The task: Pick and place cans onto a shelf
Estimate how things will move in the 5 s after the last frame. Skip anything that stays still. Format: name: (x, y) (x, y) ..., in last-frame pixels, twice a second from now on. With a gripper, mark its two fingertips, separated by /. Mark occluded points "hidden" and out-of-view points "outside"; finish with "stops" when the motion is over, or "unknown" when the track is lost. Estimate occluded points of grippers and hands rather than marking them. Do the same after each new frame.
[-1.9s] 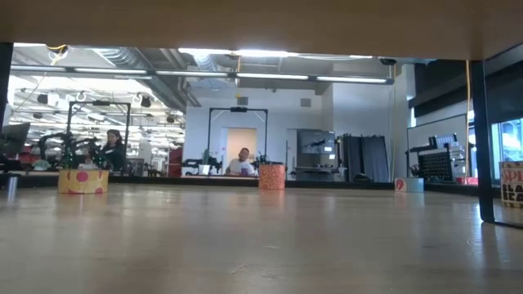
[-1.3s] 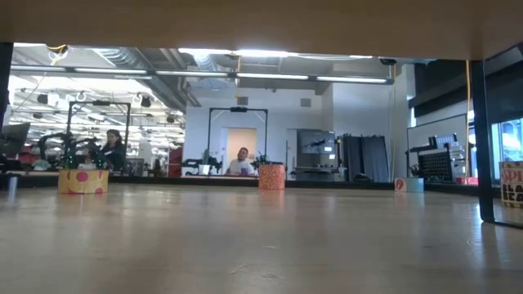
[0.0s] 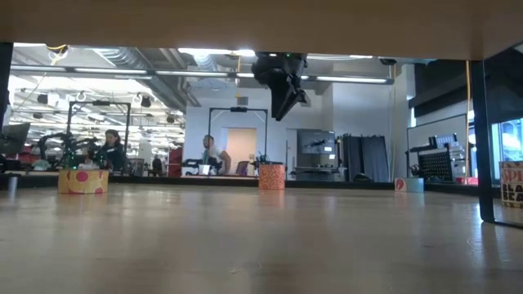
right gripper: (273, 118)/(278, 121) (274, 119)/(279, 122) (270, 134)/(275, 136) (269, 145)/(274, 146) (282, 134)/(287, 136) (301, 115)/(306, 117) (319, 96)/(325, 98) (315, 98)/(319, 103) (313, 107)/(314, 112) (313, 110)/(314, 115) (320, 111)/(320, 114)

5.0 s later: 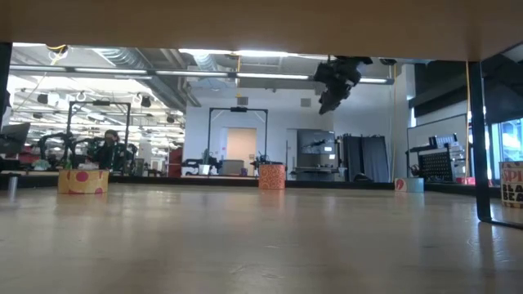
right gripper: (320, 111)/(320, 114) (320, 112)/(322, 115) (337, 117)/(337, 119) (350, 133)/(351, 136) (357, 147)/(360, 149) (350, 138)/(352, 139) (351, 102)/(353, 104) outside outside (484, 109)/(490, 110) (489, 125)/(496, 127)

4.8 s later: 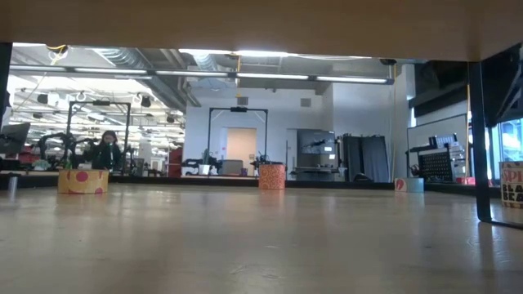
spicy black beans can: (518, 185) (518, 185) (518, 185) (518, 185) (518, 185) (519, 185) (520, 183) (513, 148) (504, 100) hidden hidden
right gripper: (487, 125)/(494, 127) (493, 125)/(499, 127) (504, 132)/(518, 133) (507, 146)/(521, 145) (509, 161)/(521, 159) (512, 171)/(521, 169) (515, 170)/(521, 167) (506, 135)/(519, 132) (493, 88)/(515, 84) outside outside

